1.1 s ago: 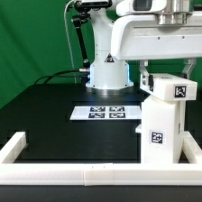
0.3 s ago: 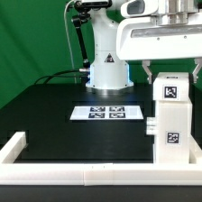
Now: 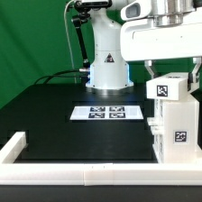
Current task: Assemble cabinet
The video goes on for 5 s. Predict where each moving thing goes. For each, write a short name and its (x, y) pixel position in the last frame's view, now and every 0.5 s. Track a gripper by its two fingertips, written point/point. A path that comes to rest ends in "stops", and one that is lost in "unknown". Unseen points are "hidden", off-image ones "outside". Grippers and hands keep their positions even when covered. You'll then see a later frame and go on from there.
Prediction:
gripper: (161, 83)/(189, 82) (167, 82)/(189, 83) (163, 78)/(193, 78) (164, 67)/(197, 64) (161, 72)/outside (160, 72)/outside (161, 73)/(191, 68) (173, 77)/(180, 73) (181, 78)/(165, 75) (186, 79)/(158, 76) (182, 84)/(154, 79)

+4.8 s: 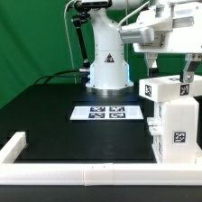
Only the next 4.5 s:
white cabinet top: (175, 87) (174, 87) (174, 87) (174, 88) (175, 88) (175, 89) (177, 89) (177, 90) (171, 90) (166, 90)
white cabinet body with doors: (175, 130) (175, 130) (174, 130) (174, 130) (174, 131) (174, 131) (175, 131) (175, 131) (170, 131) (164, 131)
gripper: (184, 81)/(155, 77) (180, 88)/(153, 83) (176, 90)/(158, 85) (170, 90)/(161, 85) (162, 89)/(168, 85) (158, 88)/(175, 85) (156, 88)/(180, 86) (159, 87)/(189, 86) (157, 86)/(187, 87) (151, 85)/(191, 87)

